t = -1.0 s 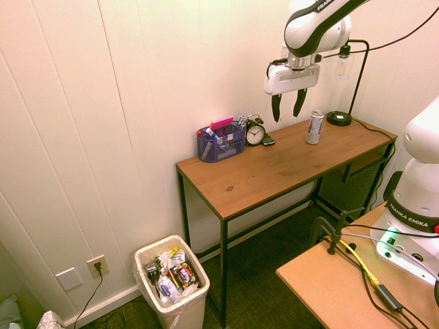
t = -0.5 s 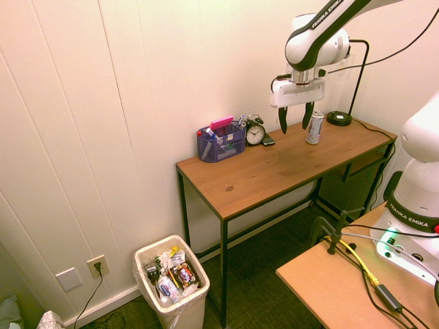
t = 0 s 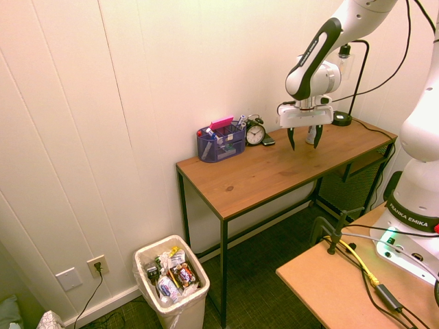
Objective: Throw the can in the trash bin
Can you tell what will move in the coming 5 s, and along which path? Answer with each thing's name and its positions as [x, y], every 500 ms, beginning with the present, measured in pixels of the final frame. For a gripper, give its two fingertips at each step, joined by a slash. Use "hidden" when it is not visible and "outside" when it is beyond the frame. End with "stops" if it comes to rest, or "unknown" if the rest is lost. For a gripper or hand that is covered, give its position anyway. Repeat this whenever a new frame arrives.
slim white patterned can: [315, 127] [315, 128] [316, 128] [316, 128] [315, 127] [290, 111] [262, 93] [233, 75] [184, 74] [146, 82] [136, 86]
robot gripper: [294, 151]/[315, 149] [305, 140]/[326, 143] [305, 130]/[325, 132] [306, 131]/[325, 133] [308, 132]/[320, 133] [285, 118]/[296, 118] [257, 101]/[269, 101] [229, 85]/[242, 83] [182, 86]/[197, 81] [144, 91]/[162, 86] [133, 87]/[154, 81]

